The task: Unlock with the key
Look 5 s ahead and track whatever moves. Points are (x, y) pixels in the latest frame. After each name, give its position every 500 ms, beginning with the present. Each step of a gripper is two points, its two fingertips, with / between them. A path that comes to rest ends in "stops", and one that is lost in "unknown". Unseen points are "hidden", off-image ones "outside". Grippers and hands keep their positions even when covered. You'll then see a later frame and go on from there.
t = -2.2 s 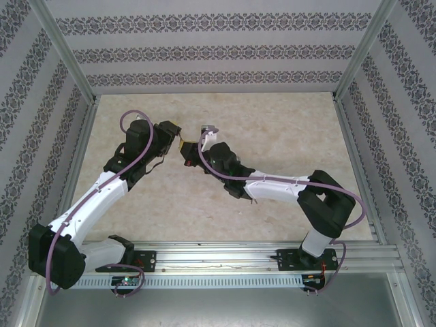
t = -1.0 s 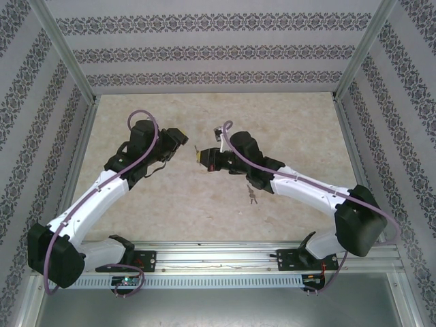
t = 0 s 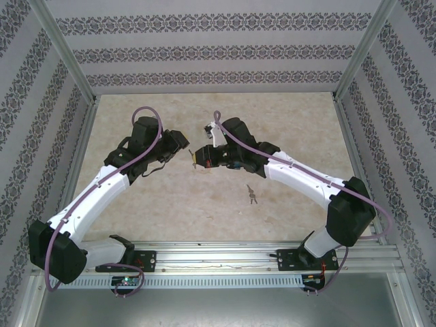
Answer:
black padlock: (185, 142) (185, 142) (185, 142) (185, 142) (185, 142) (184, 139) (182, 136) (181, 134) (182, 131) (184, 128) (187, 131)
silver keys on ring: (193, 159) (191, 157) (190, 156) (190, 156) (189, 154) (188, 150) (186, 147) (186, 145) (187, 142) (189, 140) (192, 143)
robot's left gripper: (181, 143)/(185, 139) (181, 143)/(184, 139) (181, 143)/(185, 139) (181, 143)/(184, 139) (181, 143)/(185, 139) (181, 139)/(184, 135) (179, 137)/(182, 133) (177, 133)/(180, 129) (179, 132)/(182, 129) (180, 128)/(183, 124) (184, 130)/(187, 127)
robot's right gripper: (194, 159)/(194, 159) (193, 157)/(193, 157) (191, 156)/(191, 156) (191, 156)/(191, 156) (191, 153)/(191, 153) (188, 149)/(188, 149) (186, 146)/(186, 146) (184, 141)/(184, 141) (186, 141)/(186, 141) (187, 137)/(187, 137) (188, 135)/(191, 134)

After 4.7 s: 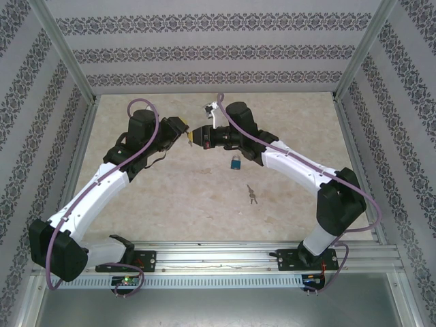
black padlock: (185, 127) (187, 134) (187, 138) (188, 139) (188, 139) (187, 137) (185, 135) hidden hidden hidden hidden
silver keys on ring: (190, 139) (193, 146) (193, 148) (193, 147) (192, 147) (192, 146) (189, 144) hidden hidden hidden hidden
robot's left gripper: (182, 128)/(184, 125) (184, 134)/(186, 130) (184, 138)/(187, 135) (185, 138)/(188, 135) (185, 139)/(188, 135) (184, 138)/(187, 134) (181, 135)/(183, 131) (181, 136)/(183, 133) (181, 135)/(181, 135) (176, 155)/(183, 146) (169, 165)/(177, 155)
robot's right gripper: (189, 136)/(189, 136) (192, 138)/(197, 137) (195, 154)/(202, 151) (193, 148)/(199, 146) (194, 149)/(195, 149) (193, 147)/(193, 147) (187, 143)/(187, 143) (190, 145)/(194, 145) (208, 150)/(213, 150) (229, 122)/(241, 125) (233, 106)/(247, 112)

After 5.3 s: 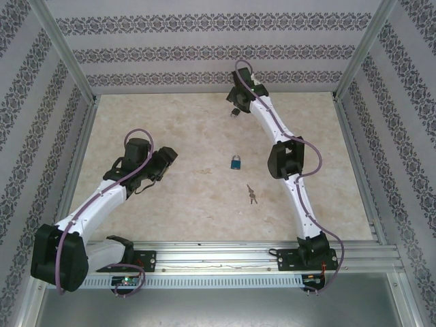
black padlock: (235, 113) (235, 113) (235, 113) (231, 118) (220, 133) (209, 148) (207, 151) (205, 160) (202, 170) (202, 170) hidden
silver keys on ring: hidden hidden hidden (231, 111) (217, 126) (202, 141) (199, 144) (197, 153) (194, 164) stops
robot's left gripper: (168, 166)/(176, 156) (166, 167)/(173, 156) (169, 168)/(175, 157) (171, 170)/(176, 159) (167, 167)/(173, 156) (163, 160)/(170, 150) (160, 162)/(168, 152) (161, 163)/(168, 153) (162, 155)/(172, 145) (172, 141)/(185, 136) (172, 141)/(185, 136)
robot's right gripper: (235, 98)/(246, 105) (240, 104)/(247, 113) (236, 97)/(241, 106) (228, 102)/(233, 108) (202, 124)/(209, 128) (201, 131)/(212, 133) (200, 140)/(211, 142) (191, 150)/(200, 152) (197, 155)/(207, 156) (202, 173)/(211, 174) (195, 180)/(206, 182)

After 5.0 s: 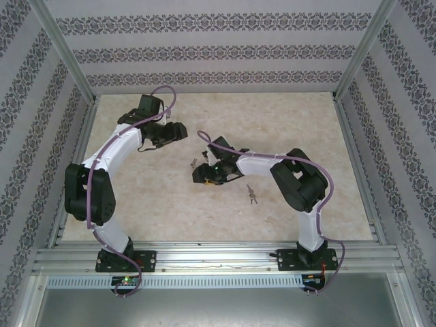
black padlock: hidden (201, 168) (201, 168) (201, 168) (201, 168) (201, 169) (201, 166) (197, 156) (186, 137) (188, 134) (190, 134)
silver keys on ring: (194, 164) (193, 166) (193, 166) (193, 166) (194, 168) (195, 170) (196, 170) (193, 164) (186, 149) (190, 145) (192, 145)
robot's left gripper: (172, 141)/(185, 136) (172, 144)/(186, 139) (190, 148)/(204, 150) (201, 156)/(212, 164) (200, 164)/(210, 173) (200, 168)/(207, 175) (202, 170)/(206, 174) (195, 153)/(200, 155) (183, 135)/(188, 134) (186, 133)/(189, 130) (187, 133)/(191, 131)
robot's right gripper: (195, 180)/(205, 182) (198, 156)/(208, 159) (216, 154)/(224, 158) (230, 162)/(239, 167) (230, 161)/(239, 165) (231, 159)/(239, 164) (231, 158)/(238, 162) (233, 150)/(240, 154) (215, 157)/(220, 156) (198, 151)/(204, 149) (191, 147)/(196, 145)

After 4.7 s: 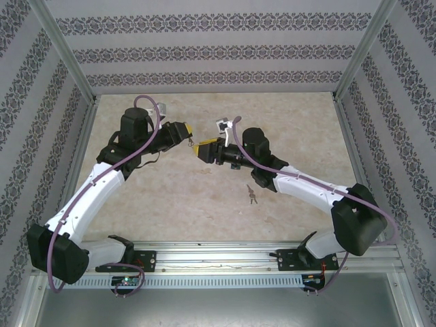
black padlock: (189, 134) (190, 134) (191, 131) (193, 128) (194, 123) (196, 125) (196, 126) (196, 127) (198, 127) (197, 124) (200, 120)
silver keys on ring: (191, 144) (192, 145) (191, 146) (195, 142) (197, 140) (199, 141) (200, 142) (200, 142) (201, 141) (202, 136) (206, 131)
robot's left gripper: (186, 133)/(189, 130) (187, 133)/(191, 131) (188, 131)/(191, 129) (191, 127)/(194, 125) (194, 125)/(196, 123) (196, 127)/(199, 125) (196, 129)/(198, 128) (196, 130)/(199, 128) (198, 129)/(200, 127) (198, 128)/(200, 125) (197, 124)/(199, 122)
robot's right gripper: (194, 148)/(200, 145) (190, 146)/(194, 144) (190, 143)/(190, 143) (193, 138)/(193, 138) (194, 137)/(194, 137) (198, 139)/(198, 139) (204, 144)/(209, 140) (196, 154)/(205, 145) (196, 142)/(207, 133) (194, 134)/(202, 127) (199, 127)/(200, 126)

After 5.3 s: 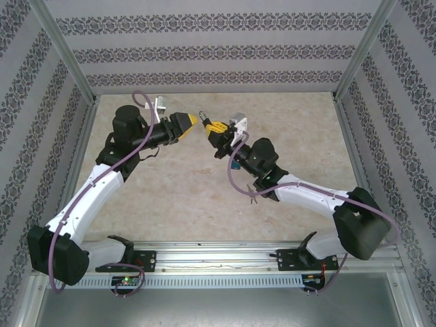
black padlock: (205, 119) (208, 129) (201, 140) (202, 140) (199, 146) (192, 151) (174, 164) (171, 174) hidden hidden (173, 178)
silver keys on ring: (211, 129) (215, 139) (211, 151) (212, 150) (206, 154) hidden hidden hidden hidden hidden (185, 181)
robot's left gripper: (192, 126)/(196, 120) (187, 129)/(192, 125) (196, 132)/(199, 130) (198, 132)/(198, 132) (196, 140)/(196, 140) (176, 148)/(182, 141) (149, 153)/(154, 144) stops
robot's right gripper: (208, 126)/(209, 125) (211, 136)/(212, 135) (206, 142)/(207, 142) (207, 143)/(207, 143) (204, 152)/(204, 151) (198, 156)/(198, 156) (180, 168)/(180, 167) (176, 175)/(176, 175) (176, 177)/(176, 177) (181, 187)/(183, 176) (210, 167)/(218, 159)

